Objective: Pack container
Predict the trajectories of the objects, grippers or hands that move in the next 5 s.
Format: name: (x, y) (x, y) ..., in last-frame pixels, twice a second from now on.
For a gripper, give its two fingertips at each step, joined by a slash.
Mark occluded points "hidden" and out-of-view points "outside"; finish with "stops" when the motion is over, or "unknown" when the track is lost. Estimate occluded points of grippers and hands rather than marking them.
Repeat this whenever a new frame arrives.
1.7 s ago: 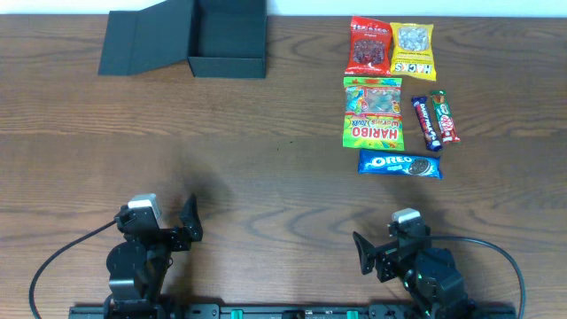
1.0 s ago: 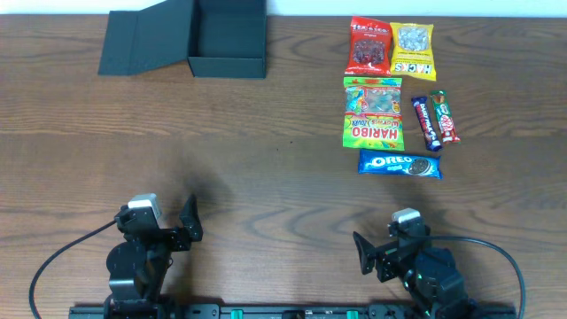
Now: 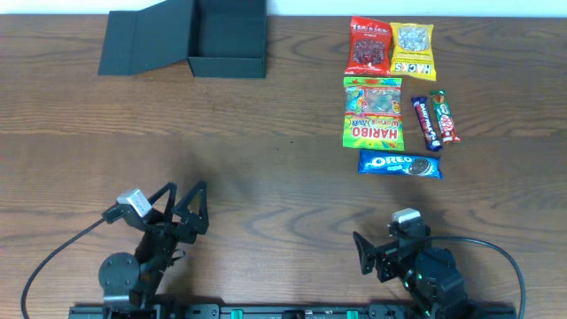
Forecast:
dark box with hinged lid: (187, 39) (187, 39) (187, 39) (187, 40) (189, 58) (192, 85) (192, 88) (192, 88) (198, 85) (226, 86) (260, 92)
left gripper: (203, 183)/(173, 183) (219, 130)/(183, 131) (236, 78)/(193, 78) (246, 52)/(200, 51) (252, 77)/(210, 73) (262, 91)/(221, 85) (278, 83)/(236, 74) (283, 97)/(254, 86) (273, 107)/(257, 99) (273, 127)/(263, 120) (288, 147)/(273, 138)

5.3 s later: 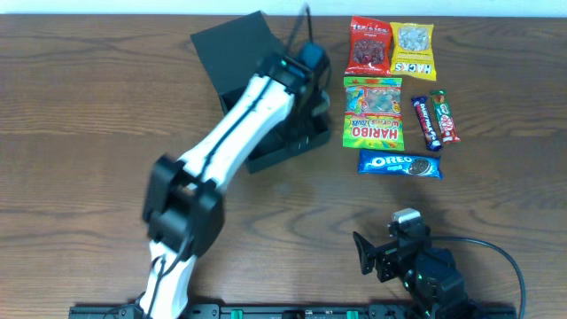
dark box with hinged lid: (261, 91) (261, 91) (257, 94) (258, 95) (274, 99) (283, 102) stops
left gripper: (301, 144)/(273, 131) (263, 126)/(236, 130) (239, 130)/(221, 136) (232, 137)/(221, 139) (248, 137)/(231, 138) (269, 136)/(236, 136) (260, 106)/(213, 106) (249, 127)/(200, 126) (252, 122)/(203, 118) (254, 117)/(206, 112) (255, 118)/(206, 110)
right gripper: (354, 232)/(392, 222) (354, 232)/(392, 222) (354, 232)/(392, 222) (354, 232)/(392, 222) (354, 232)/(392, 222) (354, 232)/(392, 222) (356, 231)/(393, 221) (347, 212)/(387, 199) (352, 158)/(397, 148) (357, 108)/(405, 99) (353, 99)/(399, 99)

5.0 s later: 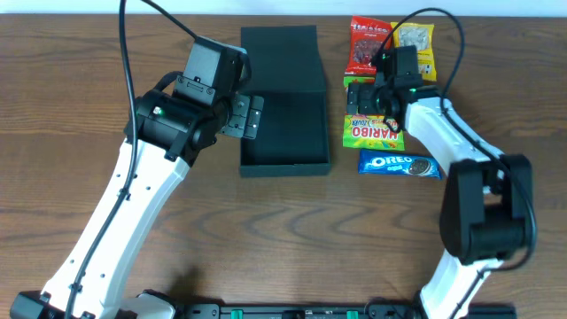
green Haribo bag: (373, 113) (375, 105) (380, 92) (333, 108) (292, 132) (281, 144) (282, 142) stops
left gripper: (255, 118)/(206, 110) (255, 118)/(206, 110) (246, 119)/(196, 110) (224, 119)/(167, 113) (207, 125)/(145, 121) (199, 133)/(138, 127) (200, 132)/(139, 127) (201, 132)/(140, 126) (203, 131)/(142, 124) stops
right gripper: (353, 99)/(399, 99) (363, 103)/(385, 102) (370, 91)/(387, 90) (330, 109)/(345, 101) (292, 133)/(306, 121) (285, 139)/(302, 131) (321, 124)/(349, 130) (356, 109)/(396, 130) (370, 123)/(406, 148) (379, 144)/(407, 171) (386, 154)/(404, 176)

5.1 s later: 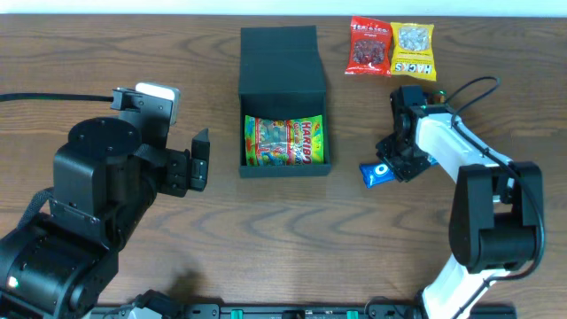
blue Oreo pack: (400, 166) (376, 137) (338, 125) (300, 114) (283, 111) stops
red candy bag: (369, 46) (369, 46) (369, 46) (369, 46) (369, 46) (369, 46) (369, 46) (369, 46) (370, 45) (371, 39) (360, 28)
left gripper: (206, 128)/(145, 121) (205, 131)/(143, 124) (201, 135)/(139, 129) (197, 139)/(135, 133) (196, 141)/(133, 136) (205, 130)/(144, 125) (227, 112)/(171, 105) (249, 103)/(199, 94) (267, 95)/(221, 85) (258, 92)/(212, 84) (245, 95)/(197, 90)
right gripper: (387, 154)/(403, 175) (364, 130)/(379, 144) (326, 128)/(339, 127) (289, 125)/(300, 110) (274, 125)/(290, 99) (299, 93)/(333, 76) (330, 56)/(377, 56) (342, 57)/(386, 57) (353, 58)/(392, 58) (362, 53)/(379, 53) (357, 41)/(374, 39)

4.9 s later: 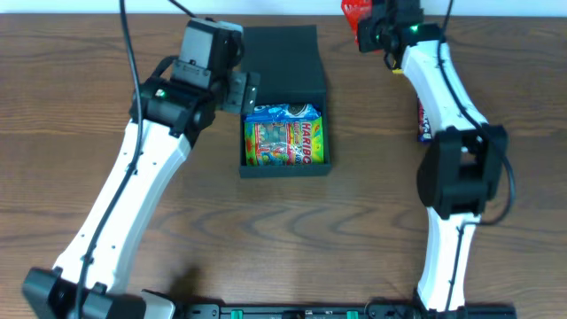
red candy bag: (367, 19) (318, 82) (269, 141) (268, 140) (268, 141) (269, 140) (269, 140) (268, 140) stops
left gripper: (251, 92)/(205, 86) (207, 117)/(149, 113) (197, 128)/(135, 126) (197, 128)/(135, 126) (197, 128)/(135, 126) (197, 128)/(135, 126) (197, 128)/(135, 126) (194, 139)/(143, 137) (190, 157)/(158, 157) (196, 168)/(180, 167) (216, 167)/(214, 163)
right gripper: (363, 35)/(381, 34) (314, 80)/(331, 76) (258, 145)/(275, 140) (256, 141)/(277, 136) (255, 137)/(282, 132) (257, 143)/(272, 139) (270, 139)/(279, 136) (275, 138)/(284, 135) (271, 143)/(280, 139) stops

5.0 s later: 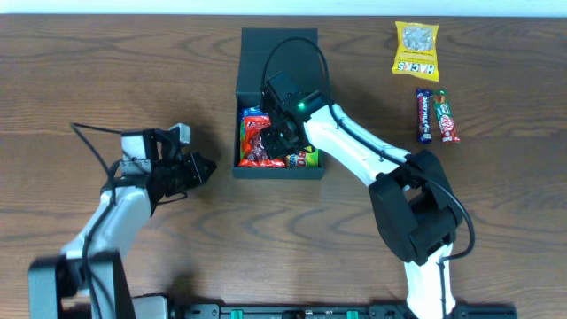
left gripper: (216, 167)/(214, 163) (233, 164)/(232, 160) (236, 165)/(235, 161) (237, 165)/(236, 161) (237, 165)/(237, 161) (236, 165)/(235, 162) (226, 152)/(225, 148) (208, 117)/(207, 112) (201, 105)/(199, 99) stops
right gripper: (268, 145)/(277, 142) (267, 145)/(276, 142) (267, 147)/(276, 144) (268, 150)/(277, 147) (265, 146)/(274, 142) (311, 102)/(330, 99) (380, 45)/(416, 45) (391, 44)/(431, 48) (400, 47)/(430, 51) (408, 48)/(427, 52) (411, 48)/(429, 52)

